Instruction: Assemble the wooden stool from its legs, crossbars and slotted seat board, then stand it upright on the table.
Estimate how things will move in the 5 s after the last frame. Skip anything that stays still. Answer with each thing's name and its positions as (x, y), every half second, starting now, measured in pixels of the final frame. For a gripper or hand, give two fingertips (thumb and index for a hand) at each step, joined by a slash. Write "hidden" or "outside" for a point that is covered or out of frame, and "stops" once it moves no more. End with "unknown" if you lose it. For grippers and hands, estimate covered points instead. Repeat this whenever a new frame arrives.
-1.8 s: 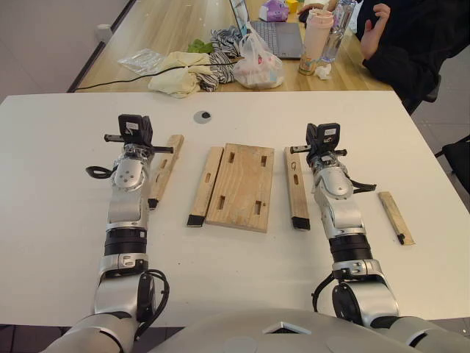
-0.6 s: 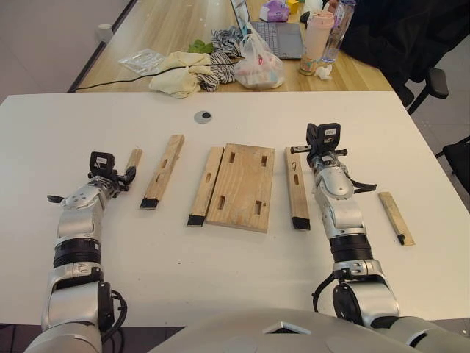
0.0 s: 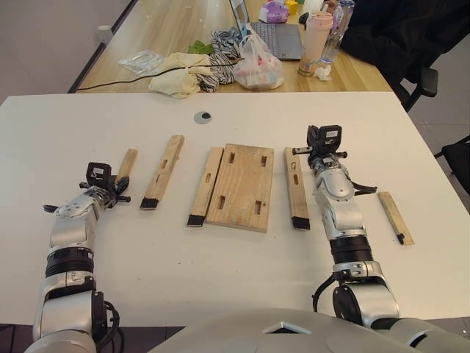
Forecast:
short wooden crossbar: (124, 171) (222, 119) (242, 128) (278, 121) (319, 127) (355, 150) (350, 155) (350, 154) (352, 156) (345, 147) (328, 116)
slotted wooden stool leg: hidden (326, 183) (326, 183) (326, 183) (326, 183) (326, 183) (330, 181) (339, 178) (343, 180) (328, 171) (290, 141)
left gripper: (117, 177)/(128, 176) (211, 125)/(223, 132) (231, 136)/(242, 143) (227, 135)/(242, 144) (211, 136)/(228, 143) (183, 138)/(200, 141) (186, 141)/(201, 145) (188, 144)/(202, 147) (186, 148)/(200, 150) (187, 142)/(201, 141) (199, 117)/(213, 114)
right gripper: (310, 126)/(316, 126) (253, 93)/(258, 93) (253, 106)/(262, 105) (289, 101)/(298, 100) (329, 109)/(338, 108) (364, 133)/(374, 134) (356, 139)/(367, 141) (345, 151)/(358, 151) (335, 177)/(352, 171) (324, 184)/(342, 170) (301, 171)/(317, 155)

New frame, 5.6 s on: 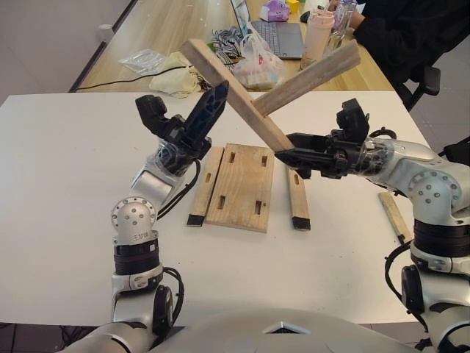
short wooden crossbar: (306, 79) (296, 91) (278, 106) (230, 138) (230, 145) (229, 149) (232, 153) (239, 157) (243, 155) (248, 153) (250, 156)
slotted wooden stool leg: (244, 105) (236, 115) (224, 127) (189, 142) (190, 148) (189, 152) (192, 153) (198, 154) (202, 152) (206, 149) (208, 147)
slotted wooden seat board: (242, 187) (242, 187) (242, 187) (242, 187) (242, 187) (242, 187) (242, 187) (244, 184) (252, 177) (259, 170) (256, 169)
wooden stool leg with pen mark: (297, 188) (297, 188) (297, 188) (297, 188) (297, 188) (297, 188) (297, 188) (302, 187) (317, 182) (331, 178) (336, 177)
left gripper: (214, 88)/(227, 82) (208, 81)/(220, 76) (201, 80)/(211, 78) (185, 103)/(192, 110) (187, 111)/(194, 119) (187, 116)/(193, 123) (192, 118)/(198, 127) (199, 122)/(205, 135) (201, 127)/(204, 143) (203, 132)/(203, 151) (207, 131)/(203, 151)
right gripper: (275, 154)/(287, 136) (268, 171)/(282, 152) (277, 173)/(290, 157) (346, 116)/(352, 117) (350, 115)/(356, 116) (347, 115)/(353, 116) (341, 118)/(348, 119) (332, 127)/(338, 127) (309, 147)/(315, 144) (287, 166)/(291, 161) (268, 172)/(273, 168)
hand on the right: (339, 9)/(330, 7) (361, 42)/(355, 43) (380, 68)/(374, 72) (379, 67)/(374, 72) (379, 67)/(374, 72) (380, 68)/(375, 72) (380, 68)/(375, 72) (378, 67)/(373, 72) (377, 66)/(372, 71) (375, 65)/(370, 70) (373, 69)/(368, 74)

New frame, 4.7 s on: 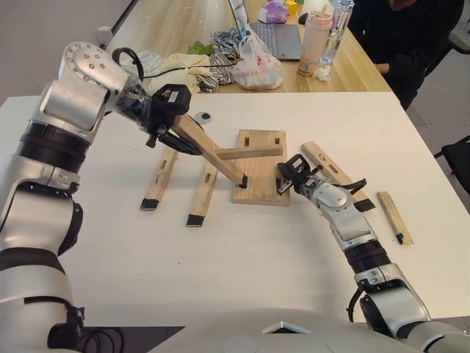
short wooden crossbar: (250, 152) (252, 158) (261, 161) (263, 163) (266, 168) (268, 176) (263, 179) (258, 179) (256, 176) (286, 152) (283, 145)
slotted wooden stool leg: (208, 149) (211, 147) (223, 148) (224, 151) (223, 153) (221, 156) (214, 162) (209, 161) (205, 154) (217, 150) (221, 151)
slotted wooden seat board: (261, 168) (255, 169) (256, 170) (256, 171) (259, 172) (256, 172) (249, 173) (245, 174) (243, 169) (250, 165) (251, 165)
left gripper: (203, 134)/(203, 154) (212, 130)/(207, 150) (229, 133)/(224, 152) (232, 137)/(228, 156) (229, 138)/(226, 157) (227, 143)/(226, 161) (218, 151)/(221, 170) (208, 156)/(215, 178) (189, 144)/(201, 168) (200, 138)/(214, 158) (203, 140)/(217, 159)
right gripper: (278, 174)/(282, 168) (264, 171)/(269, 168) (263, 172)/(269, 169) (264, 173)/(270, 170) (279, 173)/(286, 169) (292, 177)/(299, 172) (284, 181)/(289, 175) (273, 182)/(281, 177) (289, 172)/(297, 157) (281, 179)/(285, 166) (292, 164)/(299, 149)
hand on the right: (375, 65)/(369, 69) (373, 71)/(368, 75) (374, 70)/(369, 75) (375, 70)/(370, 75) (378, 71)/(373, 75) (376, 69)/(371, 73) (387, 48)/(386, 51) (425, 0)/(433, 0) (414, 0)/(422, 0) stops

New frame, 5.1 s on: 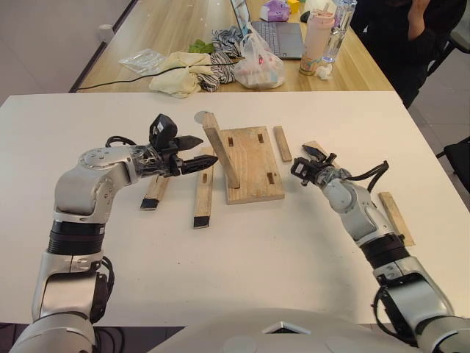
short wooden crossbar: (282, 144) (282, 144) (281, 140) (282, 140) (284, 144) (281, 148) (281, 149) (282, 149) (283, 150) (299, 130) (271, 157)
left gripper: (203, 140)/(218, 159) (203, 139)/(217, 157) (203, 137)/(217, 156) (202, 138)/(216, 156) (198, 142)/(215, 157) (196, 140)/(213, 155) (195, 137)/(212, 152) (194, 135)/(211, 149) (193, 132)/(211, 146) (181, 121)/(199, 134) (187, 110)/(201, 120)
right gripper: (294, 160)/(302, 146) (287, 157)/(302, 154) (286, 148)/(304, 145) (284, 149)/(301, 147) (291, 155)/(303, 153) (289, 158)/(300, 156) (288, 160)/(299, 157) (286, 161)/(298, 157) (285, 162)/(297, 157) (310, 142)/(315, 129) (289, 161)/(289, 149)
hand on the right: (413, 0)/(421, 0) (414, 0)/(422, 0) (416, 0)/(424, 0) (418, 0)/(427, 0) (417, 4)/(423, 6) (403, 25)/(392, 33) (393, 39)/(382, 48) (384, 53)/(376, 59) (375, 66)/(370, 71) stops

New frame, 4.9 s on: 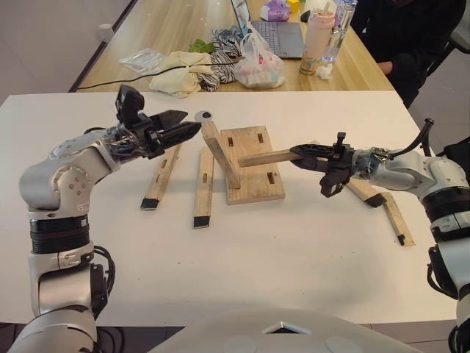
short wooden crossbar: (272, 157) (264, 157) (260, 155) (256, 152) (256, 150) (259, 151) (255, 150) (252, 151) (241, 154) stops
slotted wooden stool leg: (221, 154) (221, 154) (219, 154) (218, 154) (218, 154) (220, 154) (216, 153) (213, 152) (200, 152) stops
slotted wooden seat board: (250, 165) (250, 165) (249, 165) (247, 165) (247, 164) (249, 163) (245, 163) (243, 163) (238, 165) stops
left gripper: (187, 113)/(201, 125) (187, 95)/(198, 101) (200, 105)/(211, 111) (213, 116)/(224, 121) (222, 122)/(234, 127) (227, 121)/(239, 126) (220, 119)/(230, 125) (188, 81)/(197, 84) (137, 45)/(145, 45) (150, 158)/(167, 161) (144, 187)/(162, 193)
right gripper: (290, 161)/(290, 149) (286, 160)/(285, 149) (281, 156)/(280, 146) (277, 151)/(274, 142) (269, 152)/(266, 143) (257, 162)/(254, 151) (274, 178)/(272, 164) (288, 180)/(288, 163) (268, 191)/(269, 173) (292, 183)/(299, 165) (324, 133)/(345, 122)

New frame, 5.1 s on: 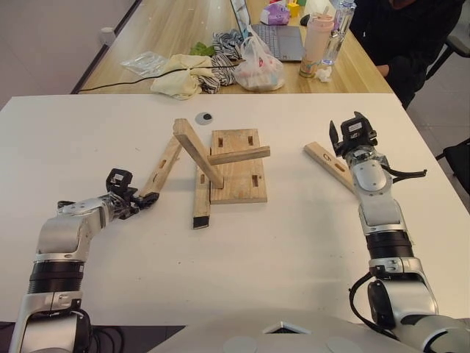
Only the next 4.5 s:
short wooden crossbar: (239, 155) (240, 155) (239, 155) (239, 155) (239, 155) (239, 155) (239, 155) (239, 155) (234, 153) (213, 154)
slotted wooden stool leg: (198, 153) (198, 153) (198, 152) (198, 152) (198, 152) (198, 152) (198, 152) (198, 152) (192, 151) (173, 152)
slotted wooden seat board: (237, 165) (237, 165) (237, 165) (237, 165) (237, 165) (237, 165) (237, 165) (237, 165) (233, 164) (220, 165)
slotted wooden stool leg: (201, 188) (201, 188) (201, 188) (201, 188) (201, 188) (201, 188) (201, 188) (201, 188) (198, 188) (180, 185)
slotted wooden stool leg: (161, 172) (159, 140) (159, 92) hidden (288, 34) (282, 27) (302, 81) (296, 127) (288, 142) (273, 149)
left gripper: (142, 188)/(159, 195) (145, 162)/(163, 166) (166, 76)/(186, 77) (214, 26)/(231, 36) (239, 67)/(256, 90) (239, 54)/(251, 75) (198, 13)/(209, 24) (185, 6)/(196, 12) (191, 23)/(203, 29) (198, 50)/(214, 59)
right gripper: (331, 121)/(355, 112) (329, 101)/(359, 89) (311, 51)/(346, 40) (314, 0)/(345, 0) (324, 0)/(350, 0) (317, 0)/(335, 0) (314, 36)/(331, 34) (301, 82)/(316, 79) (287, 117)/(292, 105) (271, 142)/(271, 125)

